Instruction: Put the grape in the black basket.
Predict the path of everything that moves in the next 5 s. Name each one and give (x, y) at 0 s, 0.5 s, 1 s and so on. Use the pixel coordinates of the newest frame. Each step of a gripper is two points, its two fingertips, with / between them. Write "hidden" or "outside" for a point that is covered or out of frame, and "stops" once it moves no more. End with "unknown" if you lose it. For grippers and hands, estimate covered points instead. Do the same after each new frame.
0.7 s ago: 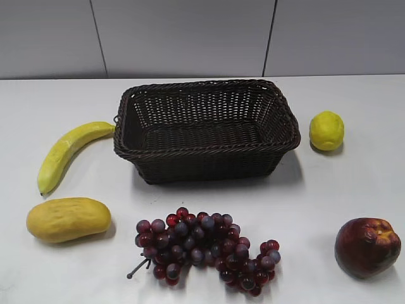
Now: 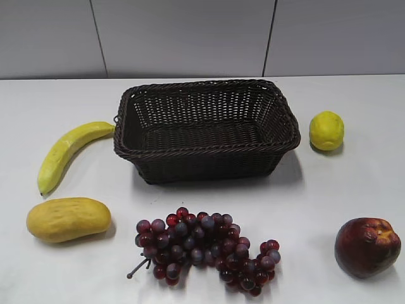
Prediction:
bunch of dark red grapes: (206, 250) (206, 250) (206, 250) (206, 250) (206, 250) (206, 250) (204, 251) (216, 228) (223, 177) (226, 122) (224, 86)
robot's right gripper: outside outside (392, 178)/outside (270, 197)/(305, 185) (215, 255)/(249, 233) (210, 271)/(244, 250) (220, 263)/(233, 256) (225, 212)/(231, 208) (209, 70)/(216, 68) outside (214, 62)/(219, 59)

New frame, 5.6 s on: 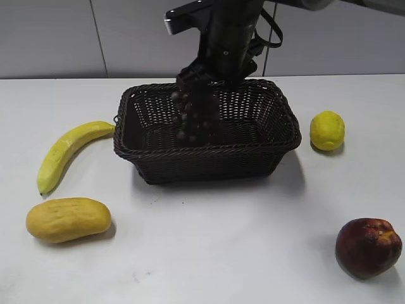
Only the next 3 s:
bunch of dark red grapes: (197, 117) (219, 123) (223, 125) stops
robot's right gripper: (195, 104)/(224, 90) (225, 77)/(258, 66) (326, 37)/(366, 33) outside outside outside outside

